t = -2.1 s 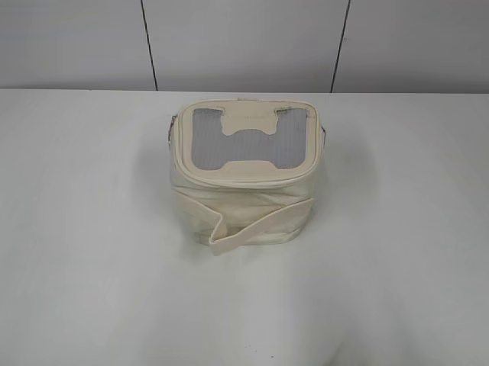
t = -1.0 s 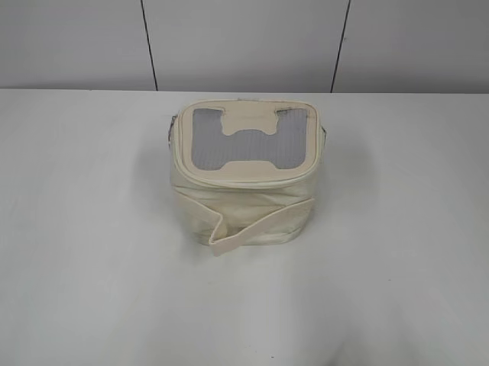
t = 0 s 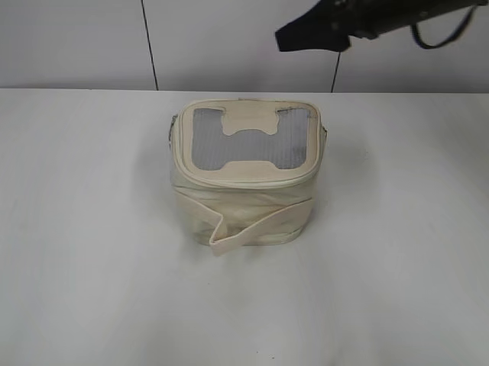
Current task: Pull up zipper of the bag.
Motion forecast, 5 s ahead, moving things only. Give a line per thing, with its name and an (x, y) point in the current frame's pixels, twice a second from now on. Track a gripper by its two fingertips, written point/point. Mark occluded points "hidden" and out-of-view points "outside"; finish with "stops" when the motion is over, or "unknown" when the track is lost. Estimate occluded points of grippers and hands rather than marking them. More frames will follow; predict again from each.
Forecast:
metal ring zipper pull: (171, 131) (171, 131) (171, 131) (169, 132) (167, 133) (166, 130) (168, 128) (162, 136) (162, 189) (254, 204) (257, 207)
robot's left gripper: outside outside outside (48, 88)/(59, 88) (130, 117)/(138, 131) (164, 125)/(172, 147) (175, 142)/(175, 144) (155, 146)/(155, 146) (156, 206)/(156, 207) (263, 226)/(264, 227) (204, 213)/(219, 232)
robot's right gripper: (275, 42)/(289, 33) (225, 88)/(234, 83) (219, 113)/(224, 109) (221, 113)/(223, 112) (220, 113)/(221, 112) (219, 112)/(220, 112) (221, 112)/(222, 111) (220, 111)/(221, 110) (217, 111)/(218, 110) (215, 110)/(217, 109) (250, 64)/(262, 68)

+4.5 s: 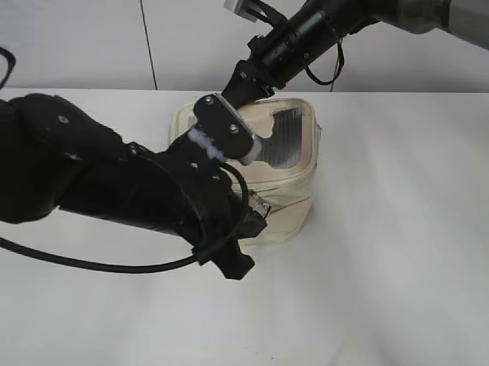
robot's left gripper: (265, 227)/(265, 228) (197, 210)/(213, 228) (202, 71)/(217, 79) (277, 84)/(285, 95) (273, 107)/(278, 114) (274, 111)/(275, 113) stops
robot's right gripper: (215, 110)/(217, 109) (255, 61)/(267, 65) (360, 107)/(369, 112) (346, 151)/(363, 151) (345, 151)/(362, 149) (319, 157)/(337, 147) (306, 160)/(323, 150) (301, 148)/(312, 142) (302, 161)/(313, 157) (326, 192)/(326, 192) (316, 155)/(337, 148)

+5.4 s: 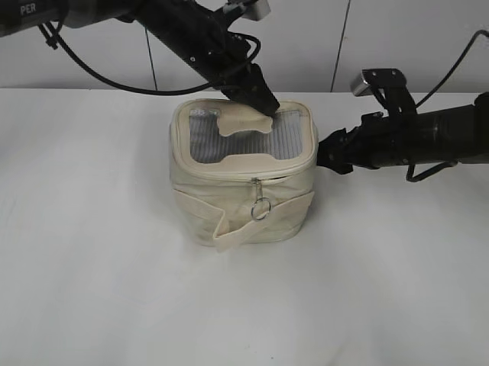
metal ring zipper pull: hidden (319, 143) (323, 147) (322, 163) (319, 183) (298, 193) (267, 198) (261, 200) (267, 200) stops
robot's left gripper: (272, 111)/(273, 112) (271, 111)/(273, 112) (271, 111)/(272, 112) (271, 112)/(272, 113) (271, 111)/(273, 112) (271, 110)/(273, 111) (270, 106)/(276, 109) (228, 34)/(238, 35) (119, 42)/(133, 46) outside outside
robot's right gripper: (304, 155)/(323, 149) (303, 146)/(305, 145) (314, 165)/(315, 164) (317, 185)/(318, 185) (326, 208)/(326, 208) (257, 225)/(258, 225) (240, 244)/(255, 236) (335, 223)/(362, 224) (442, 250)/(477, 244) outside outside

